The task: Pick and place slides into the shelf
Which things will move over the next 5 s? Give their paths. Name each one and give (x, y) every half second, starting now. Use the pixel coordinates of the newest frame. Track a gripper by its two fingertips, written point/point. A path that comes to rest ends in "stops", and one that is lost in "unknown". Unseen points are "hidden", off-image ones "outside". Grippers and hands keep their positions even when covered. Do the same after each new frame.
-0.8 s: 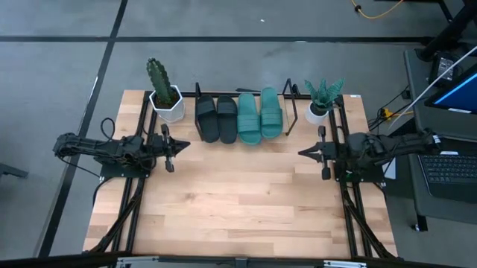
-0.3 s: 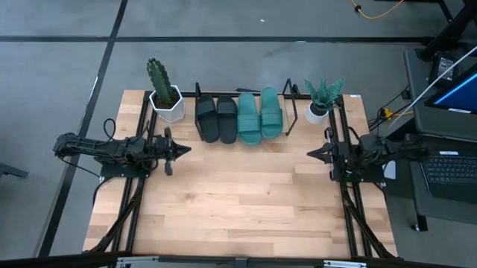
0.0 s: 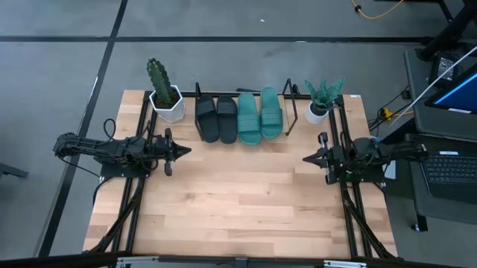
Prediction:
robot's right gripper: (304, 160)/(304, 160) (302, 163)/(302, 163) (300, 161)/(300, 160) (300, 161)/(300, 160) (300, 159)/(300, 159) (299, 152)/(299, 152) stops

